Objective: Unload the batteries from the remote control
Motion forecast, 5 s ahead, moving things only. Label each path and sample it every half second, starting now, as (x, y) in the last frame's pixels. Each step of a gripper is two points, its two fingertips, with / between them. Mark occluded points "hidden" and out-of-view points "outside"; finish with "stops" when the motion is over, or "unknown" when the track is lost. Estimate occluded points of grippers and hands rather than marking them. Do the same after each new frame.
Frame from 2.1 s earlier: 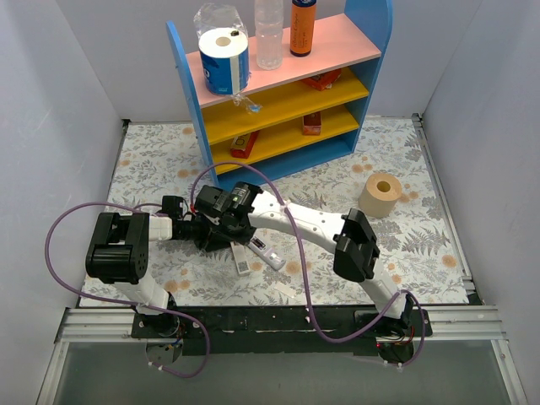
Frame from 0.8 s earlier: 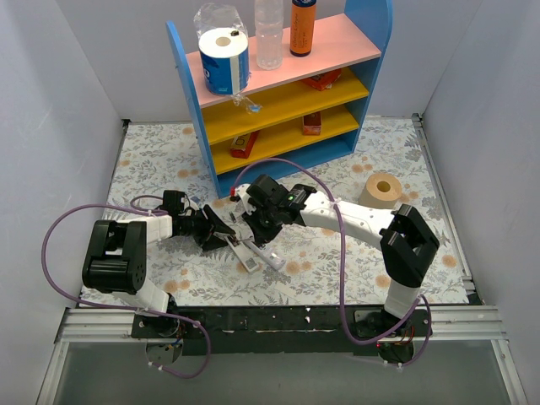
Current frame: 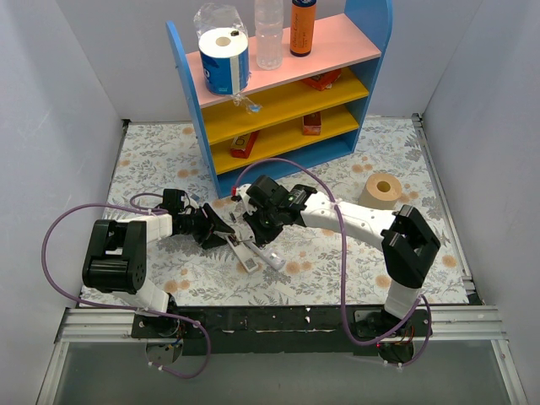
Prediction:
thin clear-handled screwdriver: (257, 239) (258, 238) (260, 240) (262, 241) (262, 241) (260, 239) (266, 232) (275, 228) (283, 231) stops
robot's left gripper: (226, 241)/(234, 231) (227, 239)/(234, 229) (229, 239)/(236, 229) (229, 241)/(235, 233) (230, 241)/(236, 233) (230, 241)/(236, 232) (225, 237)/(234, 227) (223, 241)/(239, 232) (230, 259)/(247, 253) (232, 260)/(246, 256) (235, 259)/(244, 255)
robot's right gripper: (259, 242)/(260, 241) (262, 240)/(262, 239) (263, 244)/(264, 243) (263, 244)/(264, 243) (263, 243)/(264, 243) (258, 243)/(258, 242) (262, 243)/(263, 242) (275, 227)/(276, 226) (287, 236)/(288, 235) stops

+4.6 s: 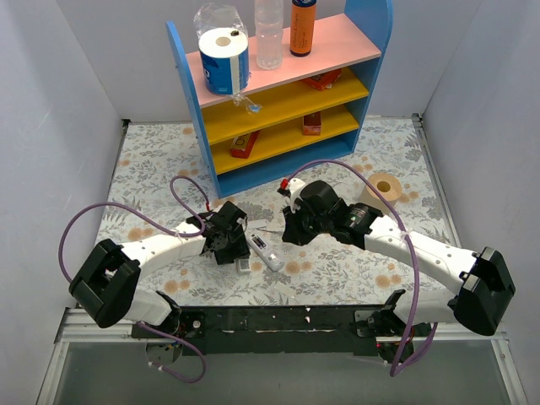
thin clear-handled screwdriver: (280, 232) (280, 234) (282, 235) (283, 237) (286, 237) (291, 243) (294, 245) (298, 249) (306, 249) stops
small black battery: (256, 243) (256, 243) (256, 243) (256, 243) (256, 243) (256, 243) (256, 243) hidden (269, 243) (273, 243) (277, 241)
small black battery: (259, 241) (259, 241) (259, 241) (259, 241) (259, 241) (259, 241) (259, 241) hidden (273, 243) (276, 243) (280, 242)
robot's left gripper: (232, 260)/(246, 255) (235, 259)/(245, 255) (234, 261)/(247, 256) (229, 263)/(240, 260) (223, 264)/(245, 255) (232, 246)/(255, 236) (241, 243)/(261, 236) (249, 248)/(269, 242) (257, 245)/(275, 241) (269, 243)/(281, 240) (272, 243)/(283, 240)
robot's right gripper: (285, 237)/(285, 236) (284, 238)/(285, 237) (285, 239)/(286, 238) (287, 241)/(288, 240) (289, 240)/(290, 239) (293, 246)/(294, 245) (296, 250)/(296, 249) (299, 252)/(300, 251) (308, 255)/(309, 254) (313, 251)/(314, 250) (312, 252)/(313, 251)

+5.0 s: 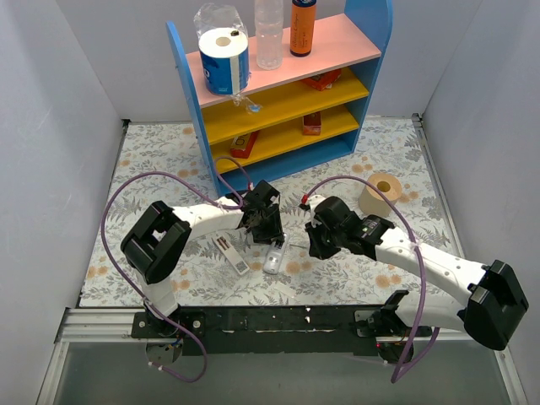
thin clear-handled screwdriver: (310, 249) (310, 245) (309, 234) (303, 230) (299, 232) (300, 235) (304, 239) (306, 239) (306, 239) (307, 239) (306, 234)
robot's left gripper: (272, 243)/(284, 240) (275, 239)/(293, 234) (260, 234)/(276, 227) (255, 242)/(270, 237) (254, 247)/(268, 242) (262, 249)/(272, 245) (266, 248)/(273, 244) (272, 250)/(278, 247) stops
robot's right gripper: (312, 252)/(313, 251) (311, 249)/(312, 249) (311, 238)/(312, 238) (303, 234)/(304, 234) (299, 238)/(300, 238) (300, 241)/(301, 240) stops

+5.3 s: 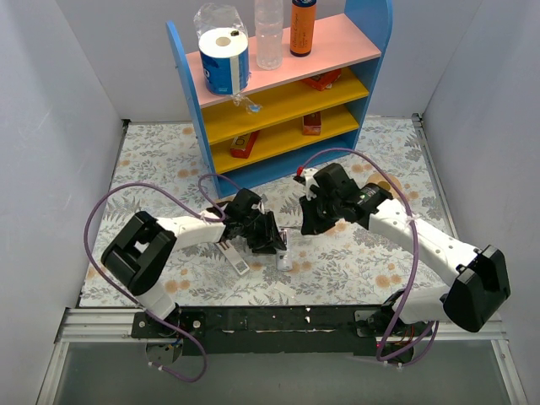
thin clear-handled screwdriver: (304, 228) (305, 229) (305, 230) (301, 231) (300, 232) (299, 234) (299, 233) (300, 232) (301, 234) (303, 237) (306, 239)
robot's left gripper: (276, 252)/(285, 248) (255, 236)/(266, 230) (246, 239)/(257, 233) (244, 243)/(256, 237) (246, 241)/(257, 236) (250, 243)/(261, 237) (251, 242)/(262, 236) (251, 242)/(262, 235) (254, 240)/(264, 233) (260, 236)/(269, 230) (260, 236)/(270, 230)
robot's right gripper: (304, 231)/(305, 230) (309, 229)/(310, 228) (304, 232)/(305, 232) (301, 235)/(302, 234) (301, 235)/(302, 235) (299, 238)/(300, 237) (299, 235)/(300, 234) (301, 234)/(302, 234) (300, 238)/(301, 237) (304, 241)/(305, 240) (307, 245)/(308, 244)

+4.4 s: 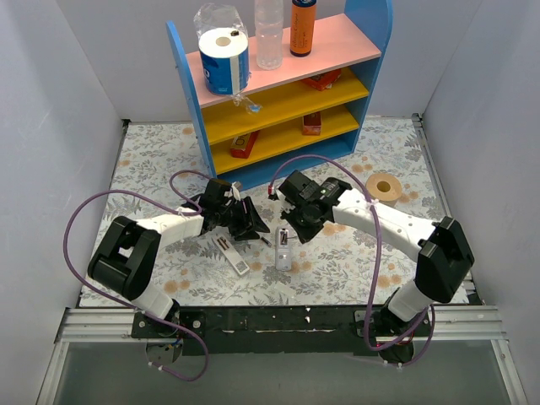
thin clear-handled screwdriver: (303, 236) (306, 239) (308, 242) (308, 244) (307, 246) (307, 249) (307, 248) (306, 245) (305, 243) stops
robot's left gripper: (259, 236)/(269, 230) (260, 236)/(269, 230) (261, 237)/(271, 231) (273, 236)/(279, 233) (275, 238)/(279, 236) (275, 238)/(279, 236) (275, 238)/(279, 236) (275, 239)/(280, 236) (273, 239)/(280, 236) (271, 239)/(280, 235) (274, 236)/(283, 232)
robot's right gripper: (303, 240)/(304, 239) (307, 245)/(308, 244) (308, 246)/(309, 246) (308, 247)/(309, 247) (308, 252)/(309, 252) (307, 256)/(308, 255) (307, 255)/(308, 254) (305, 250)/(306, 250) (304, 248)/(305, 247) stops

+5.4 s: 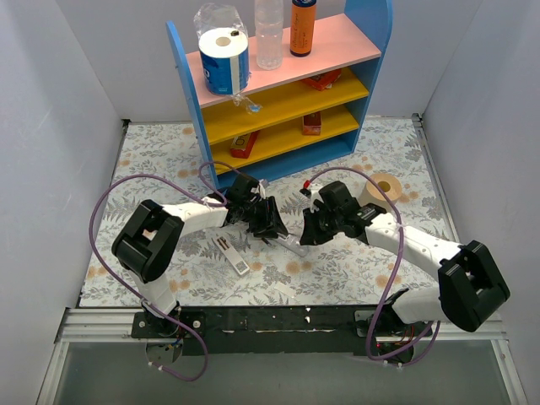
thin clear-handled screwdriver: (305, 237) (306, 237) (318, 234) (326, 231) (345, 235) (342, 240) (339, 246) stops
robot's left gripper: (278, 236)/(287, 232) (268, 220)/(279, 216) (247, 213)/(262, 209) (238, 217)/(255, 213) (225, 218)/(253, 213) (223, 220)/(251, 216) (229, 216)/(255, 213) (238, 195)/(260, 195) (236, 196)/(257, 196) (230, 193)/(252, 193) (230, 190)/(252, 190)
robot's right gripper: (302, 241)/(303, 241) (306, 241)/(307, 241) (317, 240)/(318, 240) (325, 232)/(326, 231) (343, 239)/(344, 239) (337, 255)/(344, 256) (327, 233)/(353, 232) (331, 213)/(355, 210) (331, 210)/(353, 206) (328, 210)/(351, 205) (326, 212)/(349, 204)

